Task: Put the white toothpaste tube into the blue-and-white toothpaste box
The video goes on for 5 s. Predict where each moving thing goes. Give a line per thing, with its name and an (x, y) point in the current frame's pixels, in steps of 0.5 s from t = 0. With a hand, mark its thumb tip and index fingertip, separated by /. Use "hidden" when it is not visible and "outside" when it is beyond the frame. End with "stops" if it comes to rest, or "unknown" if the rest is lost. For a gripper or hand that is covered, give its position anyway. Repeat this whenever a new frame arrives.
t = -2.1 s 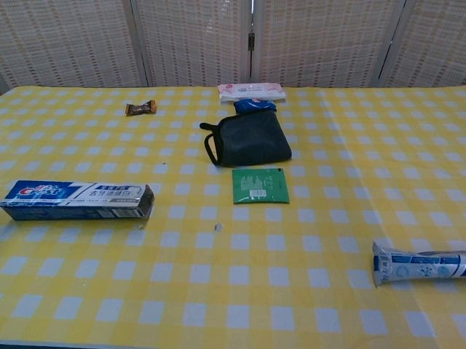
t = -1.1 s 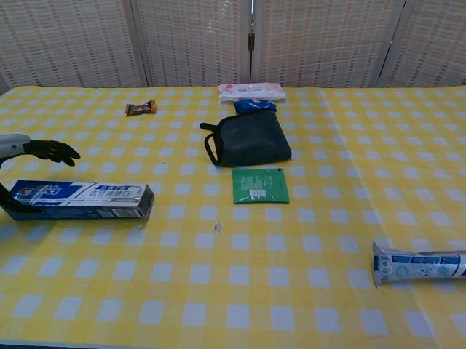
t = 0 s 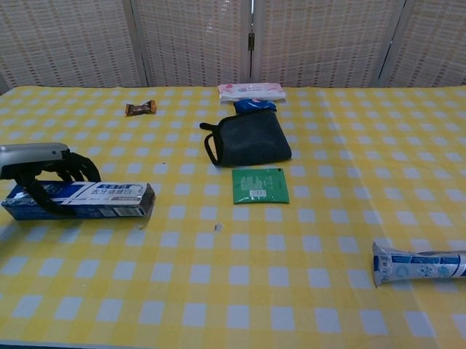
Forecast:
blue-and-white toothpaste box: (79, 200) (79, 199) (72, 198) (66, 195) (61, 188) (60, 183) (58, 181) (54, 178) (42, 173) (31, 168) (23, 164)
left robot hand: (75, 212)/(98, 182) (77, 211)/(99, 181) (76, 212)/(93, 177) (69, 209)/(88, 168) (64, 202)/(82, 159) (64, 199)/(82, 153) (62, 199)/(81, 150) (57, 198)/(76, 146) (45, 195)/(64, 141) (36, 190)/(54, 135) (28, 186)/(46, 131)
right robot hand: outside outside outside outside outside outside outside (465, 261)/(427, 221) (465, 274)/(424, 235) (453, 278)/(409, 242) (431, 275)/(397, 245)

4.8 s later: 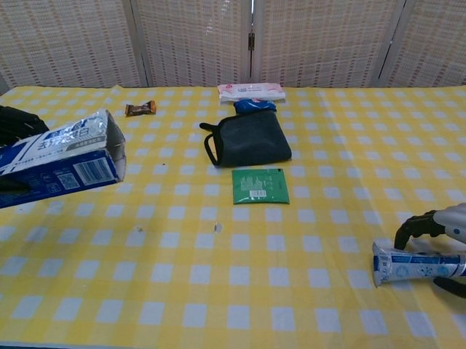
blue-and-white toothpaste box: (25, 166) (19, 161) (21, 158) (40, 150) (98, 143) (173, 145) (214, 126) (227, 113) (241, 115) (245, 100) (216, 75)
white-and-blue toothpaste tube: (443, 265) (443, 254) (445, 191) (447, 90) (452, 24) (449, 5) (406, 3) (360, 2) (345, 1) (341, 0) hidden
left robot hand: (30, 188)/(49, 132) (24, 184)/(42, 129) (26, 179)/(44, 126) (46, 171)/(57, 117) (101, 166)/(104, 110) (174, 170)/(166, 114) (212, 152)/(197, 98) (224, 140)/(204, 88) (237, 143)/(216, 90) (241, 126)/(218, 81) (215, 87)/(192, 62)
right robot hand: (435, 280)/(398, 249) (425, 267)/(396, 238) (427, 217)/(408, 188) outside outside outside (397, 4)/(379, 0) (380, 1)/(365, 0) (360, 0)/(346, 0) (348, 0)/(336, 0) (346, 0)/(335, 0)

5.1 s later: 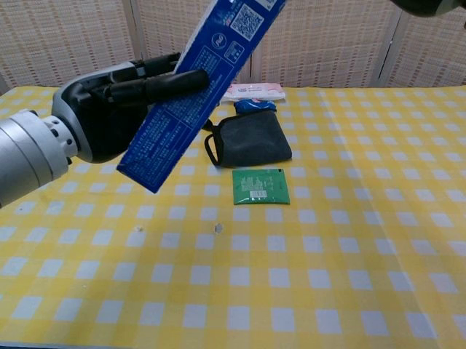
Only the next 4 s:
blue-and-white toothpaste box: (208, 70) (195, 68) (193, 69) (186, 62) (174, 63) (153, 106) (123, 161) (111, 221) (112, 237)
left robot hand: (208, 78)/(186, 57) (194, 77)/(175, 56) (192, 79)/(173, 56) (185, 71)/(165, 50) (173, 72)/(152, 50) (149, 123)/(137, 84) (121, 179)/(119, 135) (111, 237)/(117, 193) (114, 254)/(129, 181)
right robot hand: (346, 0)/(335, 0) (320, 1)/(316, 0) (304, 5)/(299, 0) (295, 0)/(296, 0) (312, 0)/(315, 0) (379, 0)/(382, 0) outside outside outside

